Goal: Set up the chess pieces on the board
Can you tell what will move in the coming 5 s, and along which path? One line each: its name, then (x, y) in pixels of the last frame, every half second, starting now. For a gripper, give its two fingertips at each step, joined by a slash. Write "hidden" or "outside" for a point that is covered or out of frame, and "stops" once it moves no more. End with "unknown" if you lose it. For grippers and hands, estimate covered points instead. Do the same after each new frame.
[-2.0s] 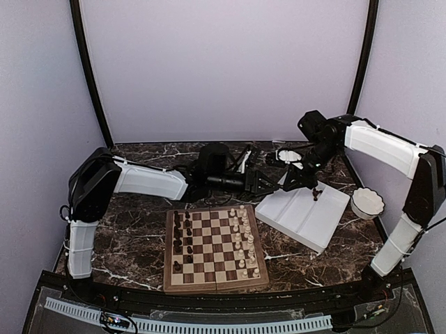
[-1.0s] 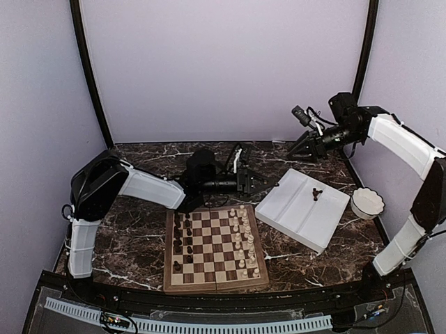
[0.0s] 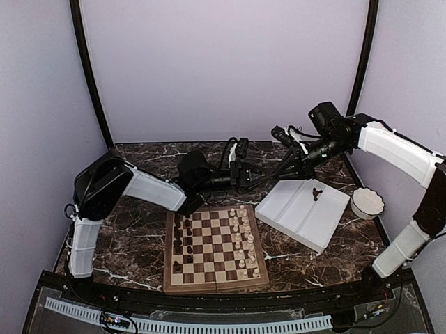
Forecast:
dark chess bishop: (270, 175) (270, 174) hidden hidden hidden hidden (207, 248) stops
robot's left gripper: (272, 176)/(272, 174) (268, 172)/(267, 164) (175, 133)/(189, 125) (133, 159)/(156, 154) (121, 166)/(145, 165) (121, 170)/(146, 170) (145, 183)/(161, 187) (188, 211)/(197, 221) (202, 228)/(209, 238) (207, 239)/(212, 247) (206, 242)/(209, 247)
robot's right gripper: (274, 178)/(274, 175) (276, 168)/(276, 165) (255, 175)/(254, 171) (225, 225)/(223, 221) (217, 247)/(214, 244) (215, 251)/(207, 241) (218, 233)/(210, 220) (280, 154)/(281, 145) (298, 174)/(302, 166) (303, 169)/(309, 160) (302, 169)/(308, 160)

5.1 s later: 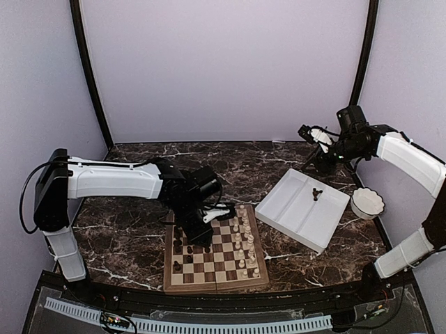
dark chess bishop: (207, 248) (202, 242) (182, 248) (177, 249) (177, 252) (178, 256) stops
robot's left gripper: (206, 242)/(208, 247) (204, 242)/(206, 245) (178, 242)/(180, 244) (173, 245)/(175, 247) (175, 249)/(178, 251) (177, 252)/(179, 254) (177, 254)/(179, 256) (176, 254)/(178, 256) (173, 251)/(179, 257) (178, 221)/(187, 231) (197, 183)/(210, 191)
robot's right gripper: (302, 169)/(308, 160) (302, 169)/(308, 160) (302, 171)/(307, 162) (302, 171)/(307, 162) (302, 171)/(307, 162) (302, 172)/(307, 162) (302, 172)/(307, 163) (302, 173)/(307, 164) (302, 174)/(308, 164) (305, 177)/(311, 170) (313, 191)/(319, 185)

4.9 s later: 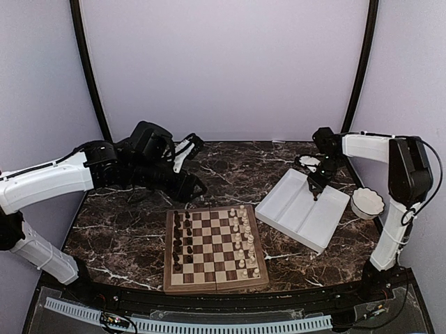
dark chess pawn: (315, 191) (310, 195) (302, 198) (302, 198) (302, 198) (300, 199) (291, 198) (287, 202) (289, 201) (292, 201) (287, 201)
dark chess pawn: (319, 192) (315, 195) (306, 196) (306, 196) (306, 197) (303, 198) (292, 194) (288, 199) (292, 201) (296, 204) (304, 205)
dark chess rook: (316, 197) (314, 199) (309, 202) (309, 202) (309, 202) (307, 202) (298, 198) (294, 202) (298, 204) (302, 206) (309, 209)
robot's left gripper: (193, 182)/(206, 191) (201, 184)/(213, 193) (204, 187)/(216, 195) (204, 187)/(217, 195) (205, 189)/(217, 196) (222, 184)/(233, 189) (265, 187)/(275, 187) (275, 198)/(284, 197) (283, 198)/(288, 197) stops
robot's right gripper: (312, 190)/(317, 185) (308, 195)/(315, 190) (294, 193)/(298, 187) (308, 201)/(312, 195) (309, 206)/(313, 202) (310, 202)/(311, 200) (298, 205)/(299, 202) (295, 207)/(296, 204) (295, 208)/(296, 206) (297, 208)/(297, 205) (312, 214)/(313, 211)

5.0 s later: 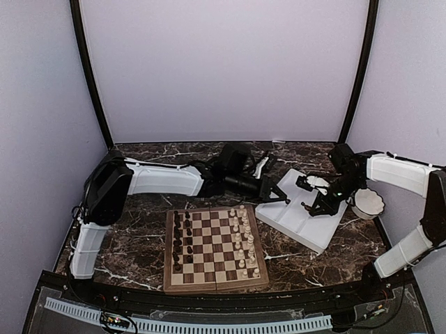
dark chess pawn: (286, 201) (227, 223) hidden hidden hidden hidden hidden (190, 268) stops
dark chess pawn: (305, 205) (302, 198) (304, 198) (305, 199) (305, 199) (305, 199) (304, 199) (304, 200) (299, 186) (294, 191) (294, 192)
dark chess rook: (309, 209) (307, 202) (309, 203) (309, 203) (309, 204) (309, 204) (309, 204) (308, 204) (303, 191) (299, 194) (298, 195)
robot's left gripper: (283, 199)/(285, 198) (225, 218)/(227, 220) (185, 257)/(187, 260) (188, 261)/(190, 264) (189, 264)/(190, 267) (189, 265)/(191, 268) (189, 263)/(192, 269) (190, 253)/(196, 264) (248, 180)/(261, 187) (286, 188)/(295, 190) (292, 189)/(296, 189)
robot's right gripper: (312, 213)/(313, 211) (308, 206)/(309, 204) (310, 207)/(312, 205) (310, 208)/(312, 206) (311, 208)/(312, 206) (311, 208)/(312, 206) (310, 208)/(312, 206) (310, 209)/(311, 207) (307, 194)/(307, 192) (300, 199)/(301, 196) (300, 200)/(301, 197)

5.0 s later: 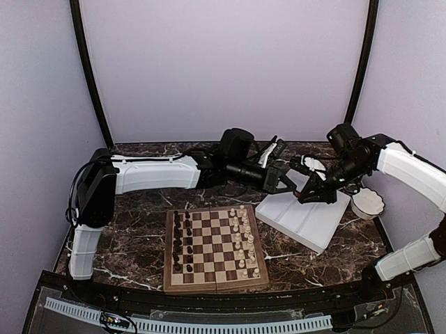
dark chess pawn: (294, 192) (273, 202) (220, 226) (190, 271) (188, 275) stops
dark chess rook: (298, 195) (299, 196) (302, 200) (300, 198) (300, 198) (300, 198) (296, 196) (287, 190) (277, 187) (266, 190) (266, 189)
robot's left gripper: (292, 189)/(295, 189) (279, 187)/(280, 187) (217, 219)/(218, 221) (188, 266)/(189, 268) (188, 271)/(189, 274) (190, 273)/(191, 275) (189, 273)/(191, 278) (198, 233)/(207, 249) (236, 184)/(247, 183) (259, 190)/(266, 185) (264, 192)/(266, 189)
robot's right gripper: (300, 200)/(301, 197) (301, 204)/(302, 201) (302, 205)/(303, 203) (300, 202)/(301, 201) (300, 202)/(301, 200) (300, 202)/(301, 200) (300, 202)/(301, 200) (299, 195)/(300, 193) (276, 189)/(276, 185) (269, 194)/(269, 190) (268, 194)/(268, 190)

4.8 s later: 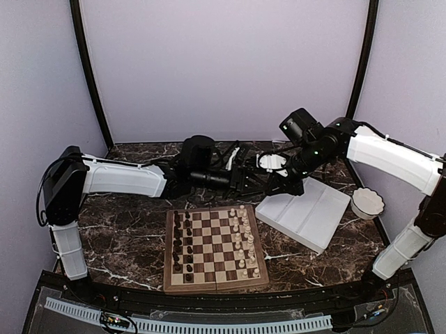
dark chess rook: (265, 189) (268, 189) (267, 181) (261, 164) (265, 166) (266, 166) (262, 152) (253, 146) (209, 210) hidden hidden
robot's left gripper: (262, 192)/(267, 188) (265, 191)/(267, 189) (260, 182)/(261, 182) (259, 166)/(261, 167) (261, 166)/(262, 167) (262, 166)/(263, 166) (262, 165)/(264, 165) (211, 152)/(224, 159) (125, 167)/(146, 169) (119, 167)/(139, 168) (121, 167)/(141, 168)
robot's right gripper: (267, 193)/(267, 190) (269, 197)/(268, 188) (289, 157)/(290, 150) (285, 158)/(282, 163) (274, 164)/(270, 170) (271, 165)/(268, 169) (269, 163)/(268, 164) (258, 143)/(259, 142) (211, 208)/(211, 204) (181, 266)/(180, 261) (180, 276)/(178, 271)

